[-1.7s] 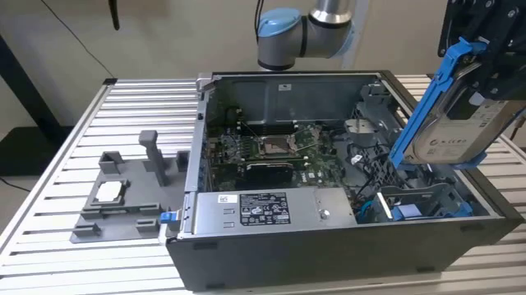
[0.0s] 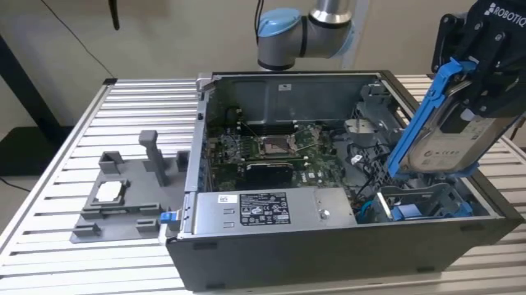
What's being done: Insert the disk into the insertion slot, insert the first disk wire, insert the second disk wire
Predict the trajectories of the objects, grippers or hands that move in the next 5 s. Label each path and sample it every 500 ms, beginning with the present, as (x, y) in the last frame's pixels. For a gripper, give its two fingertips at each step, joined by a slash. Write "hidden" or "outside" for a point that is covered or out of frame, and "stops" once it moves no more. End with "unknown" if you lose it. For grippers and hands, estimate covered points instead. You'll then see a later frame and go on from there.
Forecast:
hard disk in blue caddy: (456, 125) (454, 130) (452, 134) (450, 138) (448, 143) (447, 146) (445, 150) (444, 153) (443, 155) stops
gripper: (437, 119)/(449, 132) (436, 123)/(448, 136) (435, 127)/(447, 140) (434, 131)/(445, 144) (432, 135)/(443, 148) (431, 139)/(442, 152) (430, 142)/(441, 156) (429, 146)/(439, 160) stops

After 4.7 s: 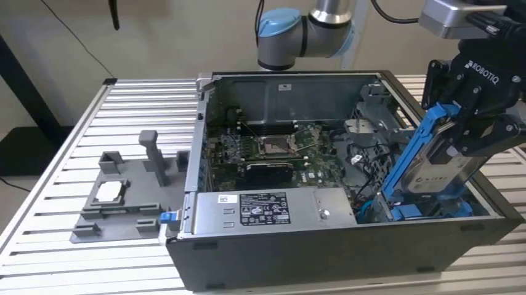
hard disk in blue caddy: (441, 157) (442, 159) (441, 160) (440, 162) (438, 166) (436, 170) (433, 175) (431, 179) (428, 185) (424, 191) (418, 202)
gripper: (427, 149)/(437, 163) (428, 149)/(439, 163) (428, 152)/(438, 165) (426, 154)/(437, 168) (425, 158)/(435, 171) (422, 163)/(432, 176) (419, 167)/(429, 180) (417, 172)/(426, 185) (414, 176)/(423, 189) (413, 177)/(422, 191) (414, 171)/(426, 189)

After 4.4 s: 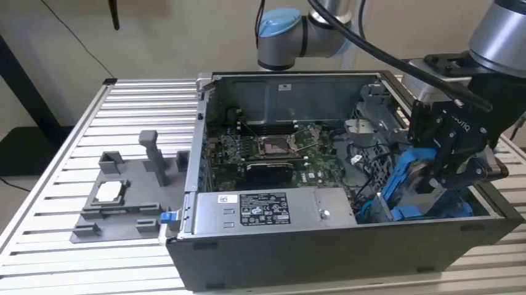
hard disk in blue caddy: (425, 189) (419, 200) (414, 210) stops
gripper: (413, 177)/(422, 191) (413, 173)/(425, 190) (417, 165)/(429, 183) (419, 161)/(431, 178) (422, 158)/(435, 175) (424, 155)/(437, 172) (426, 152)/(439, 169) (428, 149)/(442, 166) (429, 147)/(443, 163) stops

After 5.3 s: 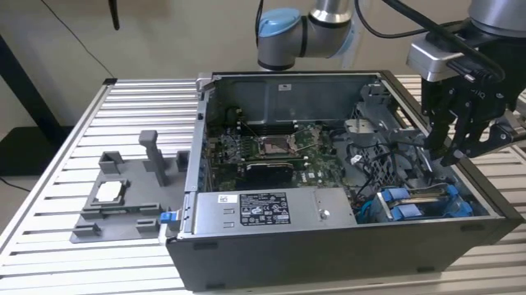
gripper: (433, 148)/(448, 163) (433, 148)/(448, 163) (435, 150)/(446, 161) (435, 151)/(445, 162) (437, 154)/(442, 159) (438, 156)/(442, 161) (437, 161)/(441, 166) (437, 165)/(441, 170) (437, 168)/(442, 173) (439, 171)/(443, 176) (440, 173)/(445, 178)

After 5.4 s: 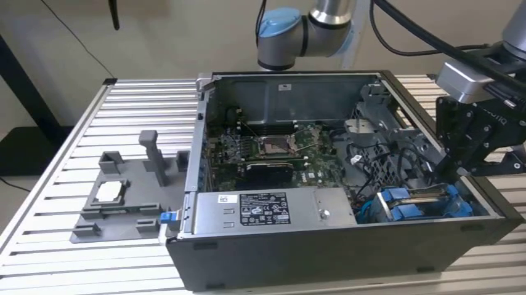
gripper: (443, 174)/(448, 180) (444, 176)/(449, 181) (444, 177)/(449, 182) (444, 177)/(449, 182) (443, 177)/(447, 182) (440, 177)/(444, 182) (438, 175)/(442, 180) (434, 175)/(438, 180) (432, 176)/(435, 181) stops

